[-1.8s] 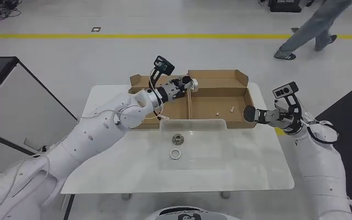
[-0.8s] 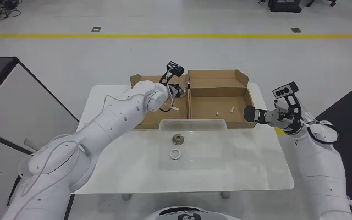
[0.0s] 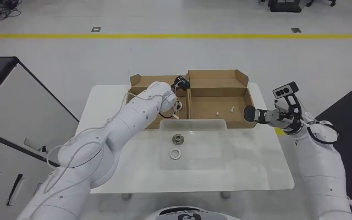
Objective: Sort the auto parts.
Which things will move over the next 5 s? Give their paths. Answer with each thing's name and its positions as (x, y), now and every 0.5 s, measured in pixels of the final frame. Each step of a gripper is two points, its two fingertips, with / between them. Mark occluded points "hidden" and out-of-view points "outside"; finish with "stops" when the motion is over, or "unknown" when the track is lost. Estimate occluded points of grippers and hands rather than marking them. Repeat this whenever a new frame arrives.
white ring: (177, 106) (174, 109) (175, 112) (175, 113) (175, 113) (175, 113) hidden (175, 113) stops
robot's left gripper: (174, 104)/(175, 104) (171, 107)/(172, 107) (164, 97)/(180, 112) (168, 80)/(185, 101) (186, 80)/(197, 106) (186, 94)/(195, 126) (183, 112)/(189, 144) (183, 123)/(183, 154) (179, 133)/(179, 152) (175, 140)/(174, 152) (177, 143)/(176, 155)

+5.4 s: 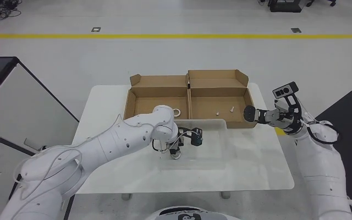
robot's left gripper: (178, 144)/(177, 155) (177, 144)/(176, 155) (177, 144)/(176, 155) (177, 135)/(175, 164) (177, 134)/(175, 164) (179, 135)/(178, 166) (178, 142)/(177, 158) (177, 144)/(177, 157) (176, 146)/(176, 157) stops

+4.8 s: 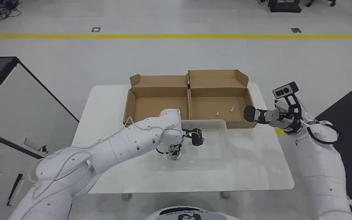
white ring: (175, 155) (176, 154) (177, 153) (179, 153) (181, 149) (185, 129) (172, 117) (155, 105) (141, 98) (133, 98) (116, 101)
robot's left gripper: (175, 145)/(175, 155) (174, 146)/(174, 155) (177, 149)/(177, 149) (179, 147)/(179, 148) (182, 147)/(182, 147) (186, 127)/(186, 128) (175, 118)/(175, 119) (164, 100)/(164, 100) (145, 89)/(144, 90) (144, 89)/(144, 90) (109, 94)/(108, 94)

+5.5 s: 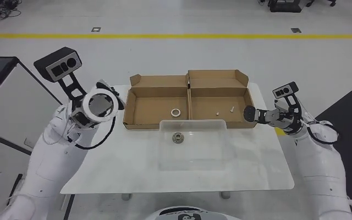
white ring: (100, 105) (85, 106) (87, 104) (95, 104) (79, 101) (123, 88) (181, 72) (182, 96) (175, 101) (165, 105) (162, 109)
robot's left gripper: (113, 95)/(112, 96) (104, 96)/(103, 97) (97, 93)/(96, 94) (106, 94)/(105, 95) (90, 90)/(89, 90) (141, 88)/(140, 89) (184, 69)/(184, 70) (180, 95)/(181, 96) (173, 98)/(173, 98) (161, 104)/(162, 104) (159, 108)/(159, 108)

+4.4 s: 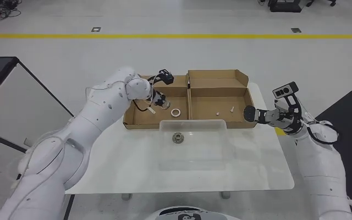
white ring: (166, 105) (163, 108) (160, 110) (159, 111) (158, 111) (158, 111) (158, 111) (158, 111) (158, 111) hidden hidden
robot's left gripper: (163, 102)/(163, 103) (159, 107)/(159, 107) (158, 108)/(158, 108) (157, 109)/(157, 110) (154, 99)/(164, 111) (159, 83)/(173, 103) (174, 85)/(185, 107) (179, 102)/(191, 127) (178, 105)/(188, 133) (179, 118)/(185, 148) (182, 127)/(185, 151)

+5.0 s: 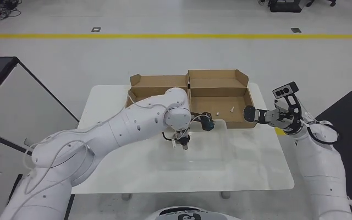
metal flange hub: (178, 138) (178, 138) (178, 138) (179, 139) (180, 142) (181, 144) (181, 145) (181, 145) (181, 145) (181, 141) (185, 134)
robot's left gripper: (182, 127)/(185, 151) (179, 130)/(180, 145) (178, 130)/(179, 143) (179, 132)/(180, 144) (181, 137)/(182, 147) (181, 138)/(181, 150) (180, 139)/(181, 150) (180, 138)/(181, 149) (180, 140)/(181, 148) (181, 138)/(181, 142) (185, 130)/(185, 135)

